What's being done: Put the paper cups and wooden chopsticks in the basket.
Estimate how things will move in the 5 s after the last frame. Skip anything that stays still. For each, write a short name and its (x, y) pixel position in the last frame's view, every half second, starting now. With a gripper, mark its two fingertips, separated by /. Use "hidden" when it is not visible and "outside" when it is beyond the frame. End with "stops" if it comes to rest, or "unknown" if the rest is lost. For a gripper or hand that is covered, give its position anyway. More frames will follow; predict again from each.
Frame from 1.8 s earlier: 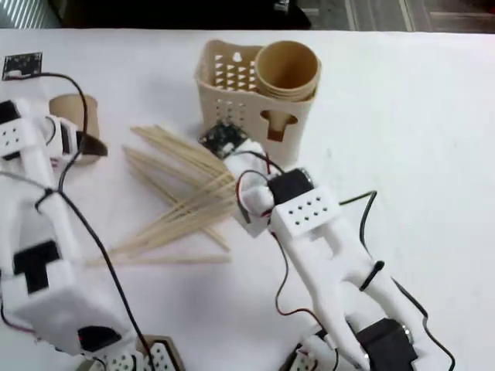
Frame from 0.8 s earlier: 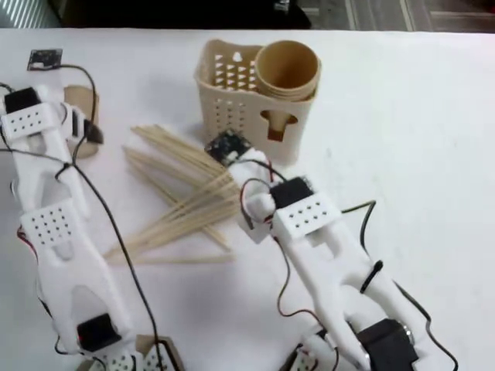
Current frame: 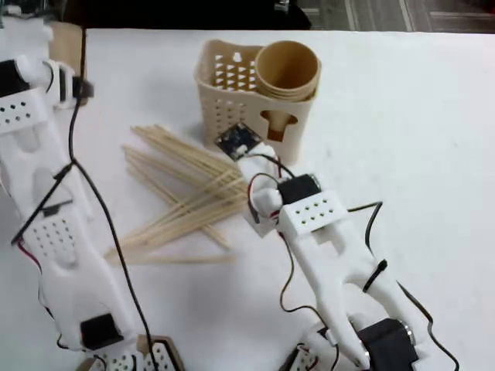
brown paper cup: (63, 63) (130, 43) (173, 71) (207, 106) (208, 159) (222, 197) (223, 211) (225, 213) (230, 215) (234, 218) (251, 237)
wooden chopstick: (176, 212) (176, 212) (176, 212) (176, 212) (176, 212) (176, 212) (176, 212) (177, 211) (181, 207) (184, 203) (186, 202)
left gripper: (42, 94)/(94, 90) (97, 77)/(162, 77) (138, 103)/(201, 115) (170, 134)/(232, 155) (174, 183)/(229, 203) (189, 217)/(233, 237) (189, 231)/(228, 252) (188, 231)/(226, 254) (182, 228)/(226, 251) (176, 225)/(226, 248) (154, 221)/(214, 236)
right gripper: (260, 214)/(269, 208) (261, 213)/(271, 206) (289, 194)/(298, 190) (312, 174)/(322, 171) (315, 157)/(324, 155) (300, 170)/(308, 169) (297, 178)/(305, 176) (292, 193)/(302, 190) (292, 193)/(302, 190) (292, 193)/(302, 190) (296, 210)/(307, 207)

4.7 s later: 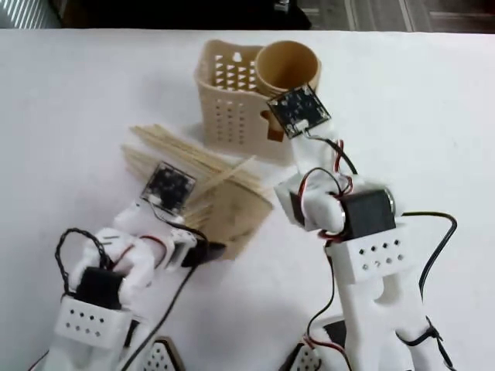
brown paper cup: (236, 219) (262, 249) (288, 280) (303, 298) (304, 298) (307, 296) (307, 296) (306, 297) (303, 301) (291, 307) (291, 308)
left gripper: (174, 224)/(226, 247) (141, 220)/(206, 229) (109, 215)/(185, 210) (90, 214)/(174, 200) (91, 216)/(176, 202) stops
right gripper: (292, 193)/(302, 190) (299, 221)/(310, 217) (305, 248)/(318, 245) (312, 267)/(325, 264) (316, 269)/(329, 264) (314, 243)/(325, 239) (313, 238)/(324, 234) (311, 261)/(326, 258) (307, 265)/(323, 261) (298, 245)/(312, 241) (319, 240)/(332, 236)

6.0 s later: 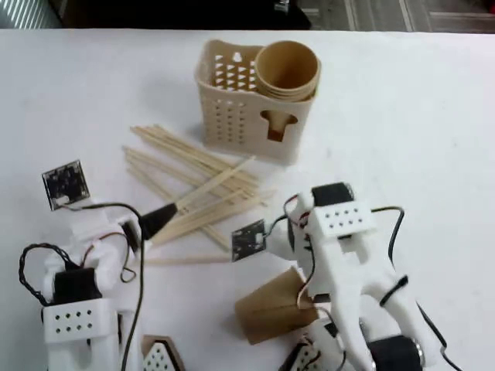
brown paper cup: (277, 308) (261, 312) (246, 317) (232, 326) (237, 322) (250, 257) (266, 153) (284, 86) (289, 71) (285, 64) (283, 60)
right gripper: (303, 284)/(316, 261) (293, 305)/(300, 276) (279, 316)/(283, 289) (262, 320)/(268, 302) (265, 318)/(271, 309) (286, 262)/(294, 250) (313, 175)/(322, 160) (323, 99)/(331, 90) (317, 64)/(326, 56) (309, 49)/(318, 41) (303, 41)/(312, 33)

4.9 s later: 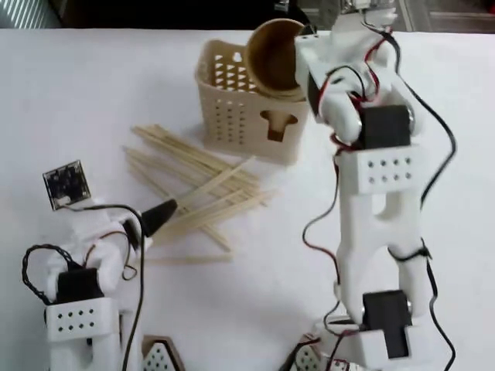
brown paper cup: (282, 59) (285, 65) stops
wooden chopstick: (186, 202) (186, 202) (186, 202) (186, 202) (185, 203) (184, 207) (176, 207) (170, 206) stops
wooden chopstick: (198, 222) (198, 222) (198, 222) (198, 222) (198, 222) (198, 222) (202, 232) (204, 239) stops
left gripper: (94, 216)/(177, 202) (94, 216)/(177, 202) (83, 218)/(161, 201) (44, 224)/(100, 202) (43, 223)/(84, 205) (43, 223)/(84, 205) (43, 223)/(84, 205) (43, 223)/(84, 205) (43, 223)/(84, 205) (43, 223)/(84, 205) (47, 221)/(89, 204)
right gripper: (303, 37)/(312, 29) (301, 55)/(315, 48) (282, 96)/(301, 87) (226, 171)/(245, 155) (184, 208)/(200, 181) (177, 214)/(189, 189) (172, 215)/(180, 190) (171, 194)/(182, 170) (178, 159)/(192, 137) (202, 153)/(218, 132) (209, 159)/(226, 139)

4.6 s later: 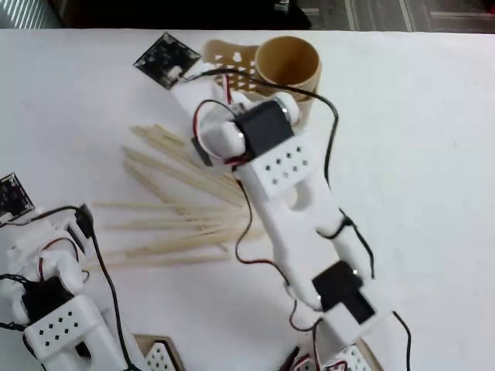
wooden chopstick: (198, 160) (198, 160) (198, 160) (198, 160) (195, 164) (191, 170) (187, 167) (184, 153) (176, 128) (193, 92) (210, 57)
wooden chopstick: (170, 206) (170, 206) (170, 206) (170, 206) (167, 209) (161, 214) (158, 216) stops
left gripper: (43, 223)/(84, 205) (48, 221)/(90, 203) (48, 221)/(90, 203) (48, 221)/(90, 203) (48, 221)/(90, 203) (48, 221)/(90, 203) (64, 224)/(110, 211) (104, 232)/(158, 232) (110, 236)/(143, 238) stops
right gripper: (207, 153)/(224, 133) (209, 161)/(227, 141) (177, 192)/(195, 164) (167, 198)/(187, 170) (172, 189)/(189, 168) (178, 179)/(188, 167) (181, 168)/(187, 162) (181, 156)/(186, 151) (178, 134)/(183, 129) (194, 106)/(203, 100) (210, 77)/(222, 71)

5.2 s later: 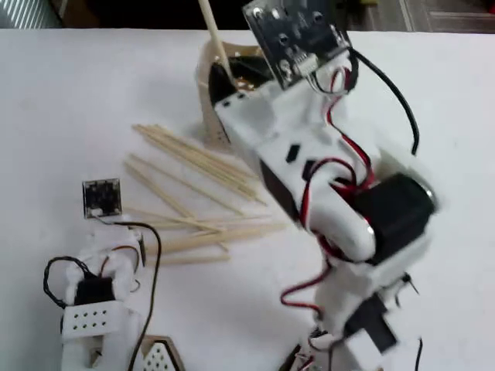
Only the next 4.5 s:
wooden chopstick: (217, 43) (254, 49) (278, 68) (269, 45) (253, 26) (237, 11) (256, 19) hidden hidden hidden
right gripper: (217, 65)/(230, 60) (257, 106)/(270, 103) (272, 140)/(285, 138) (248, 99)/(263, 99) (236, 62)/(250, 62) (227, 28)/(241, 28) (238, 30)/(268, 26) (254, 64)/(272, 62) (245, 140)/(254, 136) (229, 202)/(237, 196)

